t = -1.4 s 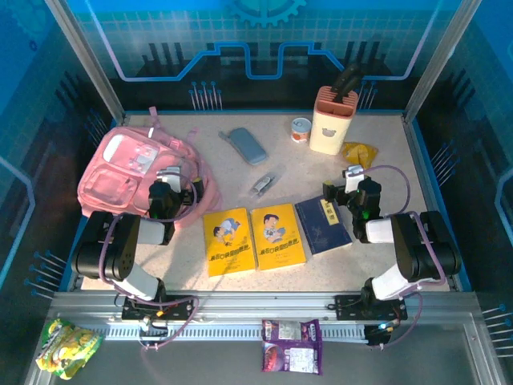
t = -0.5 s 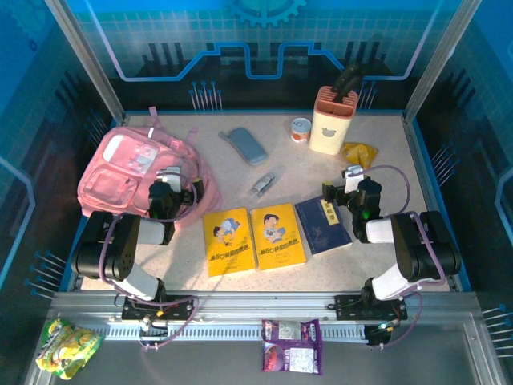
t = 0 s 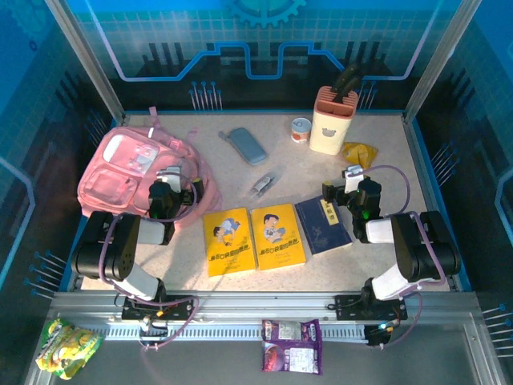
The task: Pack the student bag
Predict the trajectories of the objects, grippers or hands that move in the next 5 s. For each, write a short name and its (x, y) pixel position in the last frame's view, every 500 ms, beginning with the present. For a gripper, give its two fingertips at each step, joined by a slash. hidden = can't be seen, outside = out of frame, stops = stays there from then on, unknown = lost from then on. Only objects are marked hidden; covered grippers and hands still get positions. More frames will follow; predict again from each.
pink backpack: (147, 177) (147, 177) (147, 177) (147, 177) (147, 177) (149, 177) (152, 176) (156, 176) (163, 195) (166, 203) (167, 204)
robot's left gripper: (171, 179)/(197, 179) (168, 175)/(195, 176) (157, 171)/(183, 167) (153, 179)/(176, 164) (193, 177)/(220, 168) (199, 176)/(225, 170) (198, 172)/(216, 170) (206, 163)/(206, 163) (217, 202)/(217, 202) (191, 203)/(211, 197) (141, 237)/(158, 211)
robot's right gripper: (328, 182)/(354, 177) (329, 179)/(356, 174) (349, 164)/(378, 167) (344, 178)/(368, 189) (314, 184)/(340, 189) (285, 203)/(311, 201) (280, 201)/(307, 199) (281, 200)/(308, 197) (286, 194)/(315, 190) (264, 197)/(291, 194) (220, 203)/(242, 198)

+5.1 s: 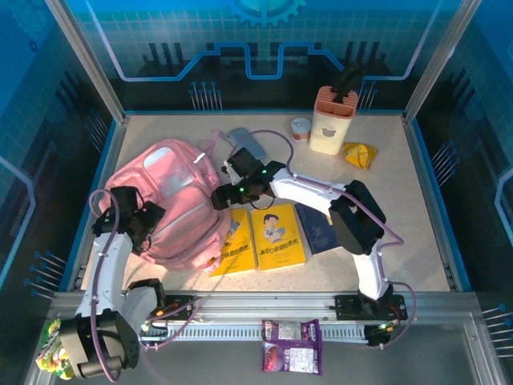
pink backpack: (167, 204) (181, 200) (195, 196) (200, 193) (200, 193) (200, 190) (202, 181) (209, 165) stops
grey-blue pencil case: (247, 146) (258, 146) (268, 146) (274, 146) (274, 146) (274, 146) (275, 146) (279, 148) stops
robot's left gripper: (142, 242)/(158, 215) (151, 240)/(165, 214) (152, 204)/(167, 182) (154, 185)/(172, 164) (194, 217)/(216, 201) (230, 243)/(250, 237) (208, 223)/(224, 219) (198, 194)/(216, 192) (225, 206)/(241, 205) (223, 197)/(237, 196) (227, 192)/(236, 192)
robot's right gripper: (216, 205)/(237, 199) (220, 207)/(221, 206) (212, 220)/(215, 219) (207, 208)/(233, 201) (244, 197)/(267, 200) (250, 195)/(255, 196) (246, 179)/(248, 179) (243, 172)/(244, 172) stops

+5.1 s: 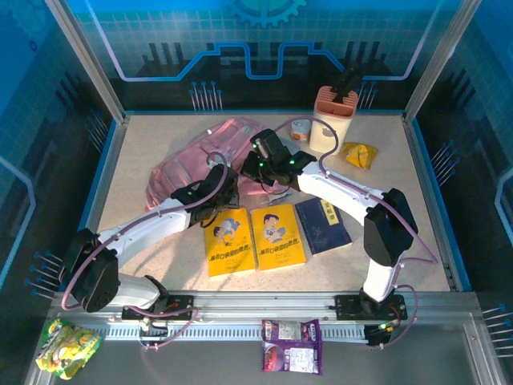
pink backpack: (211, 163) (209, 164) (207, 167) (204, 172) (200, 177) (198, 179) (196, 180) (198, 180) (200, 180) (199, 180) (195, 178)
robot's left gripper: (226, 191)/(232, 192) (226, 190)/(227, 190) (213, 206)/(214, 206) (216, 214)/(216, 214) (218, 217)/(219, 217) (219, 217)/(219, 217) (216, 218)/(216, 218) (208, 227)/(209, 227) (218, 223)/(218, 223) stops
robot's right gripper: (244, 171)/(245, 171) (244, 170)/(245, 170) (248, 169)/(249, 169) (244, 163)/(247, 165) (244, 184)/(262, 193) (231, 194)/(241, 201) (234, 189)/(235, 190) (237, 172)/(238, 173) (241, 176)/(257, 182) (225, 202)/(239, 209) (227, 198)/(227, 199)

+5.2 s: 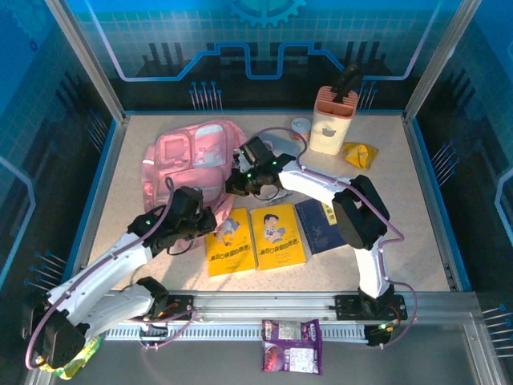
robot's left gripper: (213, 222)/(213, 222) (208, 214)/(208, 214) (216, 217)/(216, 217) (219, 217)/(219, 217) (217, 221)/(217, 221) (196, 230)/(196, 230) (205, 220)/(205, 220) (216, 218)/(216, 218) (215, 218)/(215, 218) (198, 220)/(198, 220) (175, 221)/(175, 221)
robot's right gripper: (227, 192)/(228, 192) (225, 184)/(226, 184) (232, 185)/(248, 190) (224, 198)/(238, 205) (231, 201)/(231, 201) (238, 194)/(239, 194) (233, 181)/(247, 187) (226, 207)/(246, 214) (233, 205)/(234, 205) (235, 188)/(235, 188) (240, 187)/(241, 187)

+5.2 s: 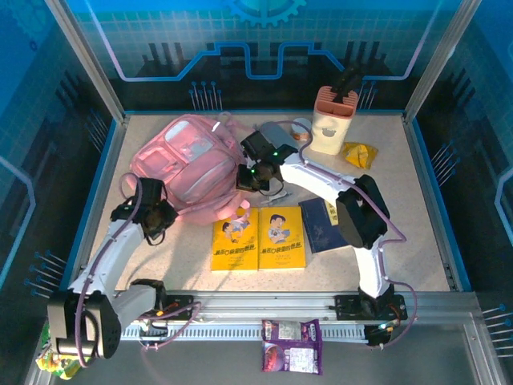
pink backpack: (188, 169) (187, 170) (184, 171) (179, 172) stops
yellow book: (281, 237) (281, 237) (281, 237) (281, 237) (281, 237) (281, 237) (281, 237) (283, 236) (285, 234) (298, 227) (298, 227)
dark blue book: (325, 223) (325, 223) (325, 223) (325, 223) (325, 223) (325, 223) (325, 223) (325, 223) (325, 223) (337, 215) (337, 215)
robot's left gripper: (167, 220)/(167, 220) (153, 217)/(153, 217) (144, 212)/(144, 212) (139, 215)/(148, 204) (173, 227)/(187, 215) (201, 256)/(218, 248) (208, 259)/(225, 252) (201, 256)/(218, 249) (200, 258)/(216, 252) (216, 260)/(230, 255) (216, 257)/(229, 252)
robot's right gripper: (240, 188)/(241, 188) (237, 190)/(238, 190) (229, 192)/(230, 192) (211, 189)/(223, 191) (243, 205)/(260, 206) (247, 242)/(266, 240) (247, 247)/(263, 246) (237, 259)/(253, 256) (236, 258)/(254, 256) (252, 248)/(268, 247) (248, 250)/(264, 249)

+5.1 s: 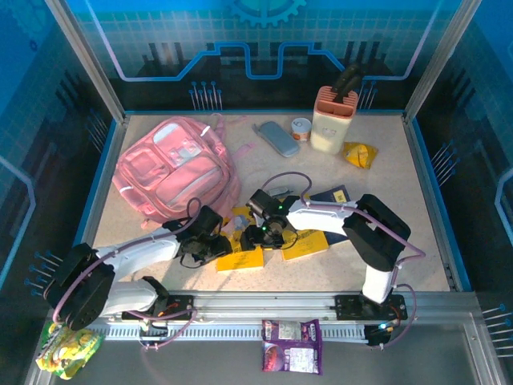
yellow book: (238, 238) (238, 238) (238, 237) (239, 236) (243, 234) (252, 219) (252, 192) (248, 184) (248, 179) (251, 163) (257, 154)
robot's left gripper: (216, 257)/(228, 252) (217, 257)/(228, 253) (217, 257)/(229, 253) (217, 257)/(229, 254) (219, 257)/(233, 253) (216, 235)/(232, 226) (224, 212)/(239, 202) (232, 196)/(238, 191) (235, 188)/(236, 187) (240, 167)/(241, 166) (242, 165)/(243, 164)
robot's right gripper: (246, 250)/(262, 249) (244, 246)/(259, 245) (248, 245)/(258, 246) (251, 245)/(254, 245) (254, 243)/(255, 243) (268, 226)/(268, 226) (266, 200)/(267, 200) (268, 196)/(268, 196) (267, 192)/(279, 195) (267, 178)/(280, 187) (271, 166)/(276, 175)

